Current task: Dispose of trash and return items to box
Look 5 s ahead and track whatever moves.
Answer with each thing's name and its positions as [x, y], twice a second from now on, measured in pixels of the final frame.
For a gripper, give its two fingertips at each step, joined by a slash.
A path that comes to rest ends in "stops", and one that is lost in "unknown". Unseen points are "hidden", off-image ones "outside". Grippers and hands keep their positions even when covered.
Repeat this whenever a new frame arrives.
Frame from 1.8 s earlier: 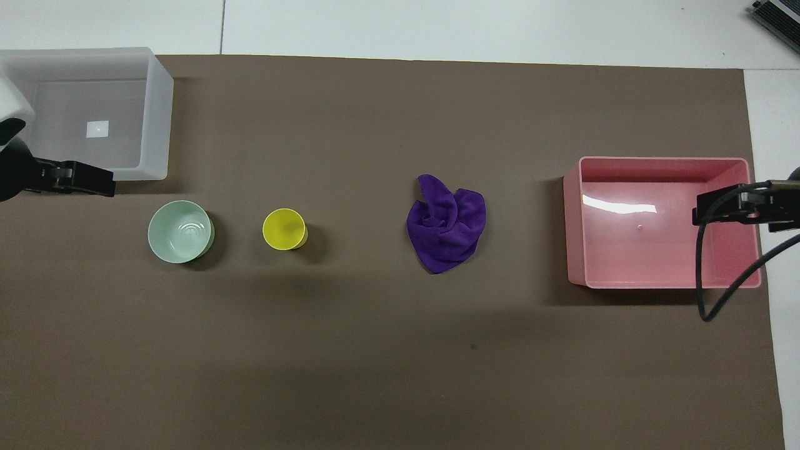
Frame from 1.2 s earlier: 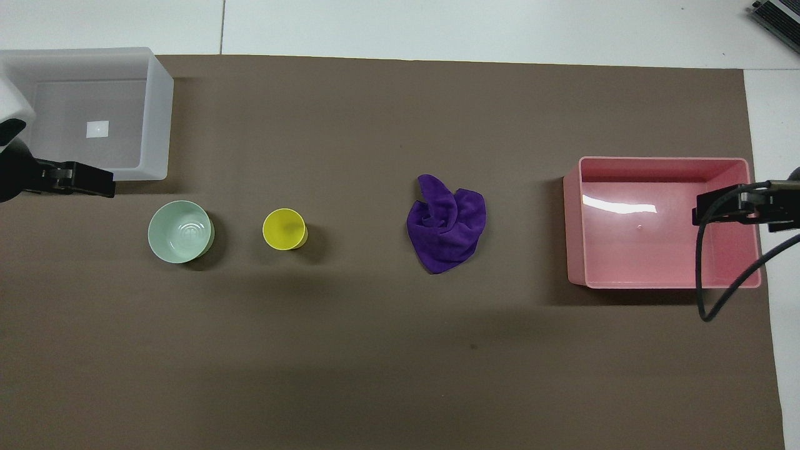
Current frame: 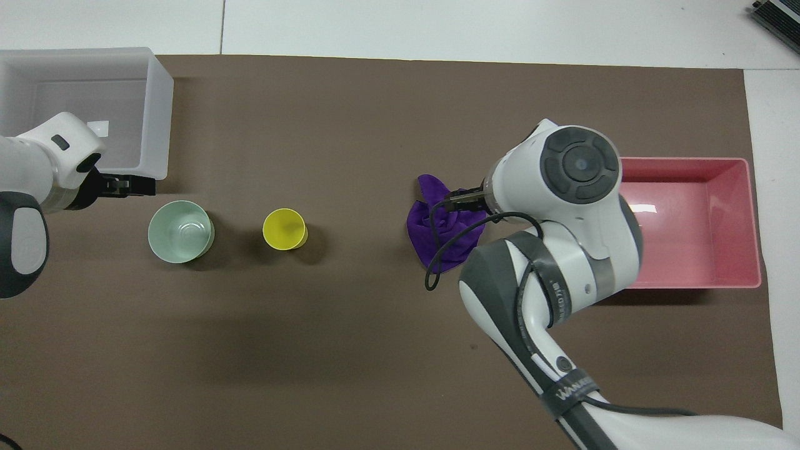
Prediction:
pale green bowl: [181, 231] [181, 231] [181, 231] [182, 216] [151, 185] [97, 129] [90, 104] [105, 102] [110, 110] [110, 111] hidden
purple cloth: [446, 225] [446, 225] [446, 226] [460, 221] [529, 189] [639, 195] [660, 217] [647, 229] [632, 229] stops
robot's left gripper: [148, 187]/[95, 188] [172, 204]/[126, 205] [179, 217]/[139, 219] [159, 214]/[157, 214] [120, 188]/[118, 188] [54, 130]/[52, 131] [49, 99]/[47, 99] [72, 104]/[70, 104] [85, 108]/[71, 110] [97, 100]/[48, 103] [194, 154]/[142, 152]
robot's right gripper: [513, 197]/[462, 202] [470, 213]/[426, 219] [457, 221]/[433, 225] [456, 218]/[451, 219] [528, 182]/[522, 182] [665, 175]/[659, 175] [682, 221]/[677, 221] [656, 222]/[651, 222] [669, 211]/[630, 210] [718, 207]/[663, 204] [754, 215]/[690, 206]

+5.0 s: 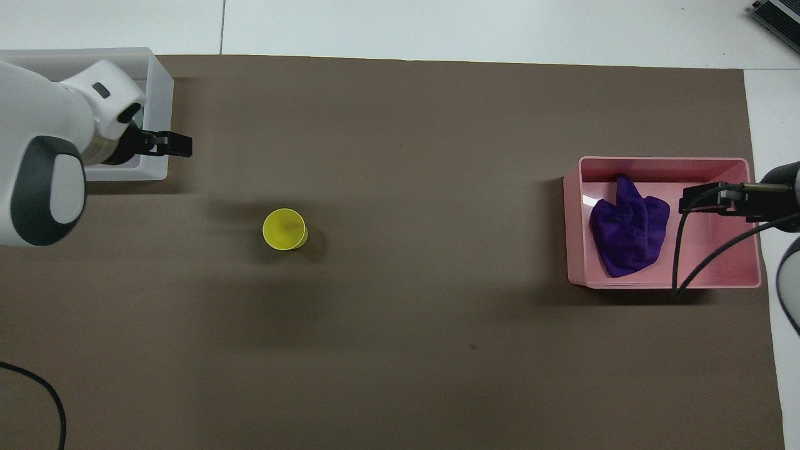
yellow cup: [285, 230] [285, 230] [286, 230] [281, 226] [200, 178] [116, 130] [87, 106] [93, 104] [104, 110] stops
robot's left gripper: [184, 149]/[131, 148] [261, 203]/[214, 196] [286, 230]/[252, 224] [268, 226]/[267, 225] [191, 174]/[189, 174] [77, 129]/[76, 130] [58, 104]/[57, 104] [72, 107]/[71, 107] [84, 117]/[83, 117] [91, 112]/[67, 118] [87, 96]/[36, 98]
robot's right gripper: [746, 214]/[683, 206] outside/[742, 210] [794, 220]/[724, 210] [795, 219]/[725, 209] [792, 220]/[721, 210] [784, 221]/[714, 212] stops

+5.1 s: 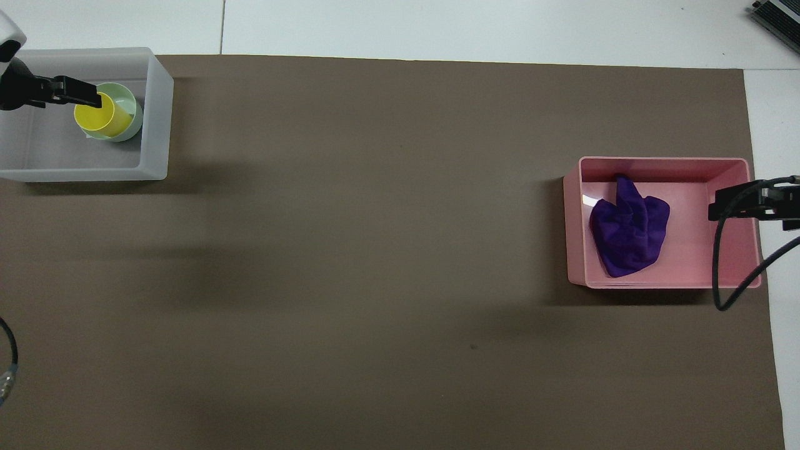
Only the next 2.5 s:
robot's left gripper: [97, 102]/[44, 101] [131, 149]/[69, 140] [126, 188]/[59, 177] [104, 188]/[34, 178] [105, 187]/[34, 177] [98, 188]/[28, 178]

